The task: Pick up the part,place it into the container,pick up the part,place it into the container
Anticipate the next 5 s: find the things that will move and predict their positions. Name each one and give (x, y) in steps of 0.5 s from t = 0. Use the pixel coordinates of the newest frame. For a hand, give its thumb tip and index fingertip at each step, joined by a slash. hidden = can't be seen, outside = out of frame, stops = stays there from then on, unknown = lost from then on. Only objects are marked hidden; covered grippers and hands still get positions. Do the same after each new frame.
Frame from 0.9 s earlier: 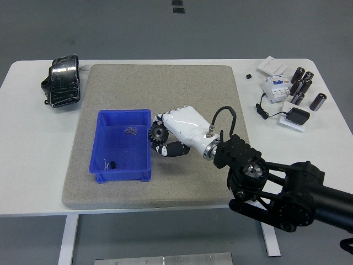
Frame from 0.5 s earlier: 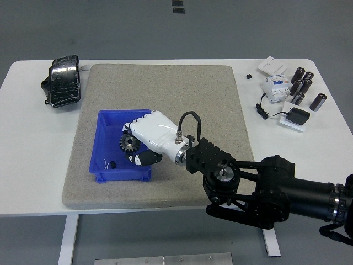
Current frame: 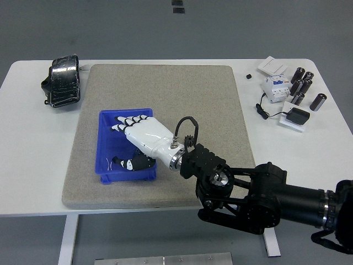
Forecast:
small black gear: (189, 141) hidden (189, 141) (189, 141) (189, 141) (189, 141) (190, 142) (176, 131) (126, 142) (120, 135) (117, 132)
white five-fingered robot hand: (113, 159)/(111, 129) (136, 143)/(139, 105) (180, 149)/(183, 130) (180, 150)/(184, 132) (184, 148)/(186, 134) (185, 147)/(186, 135) (186, 148)/(187, 136) (171, 137)/(171, 126) (123, 149)/(121, 136) (127, 152)/(120, 126) (137, 130)/(135, 99)

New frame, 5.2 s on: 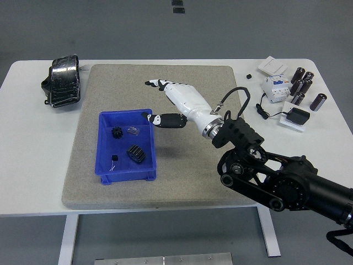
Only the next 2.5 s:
white five-fingered robot hand: (142, 114)/(146, 83) (206, 77)/(217, 53) (246, 73)/(259, 55) (245, 80)/(257, 64) (246, 82)/(257, 66) (248, 80)/(260, 65)

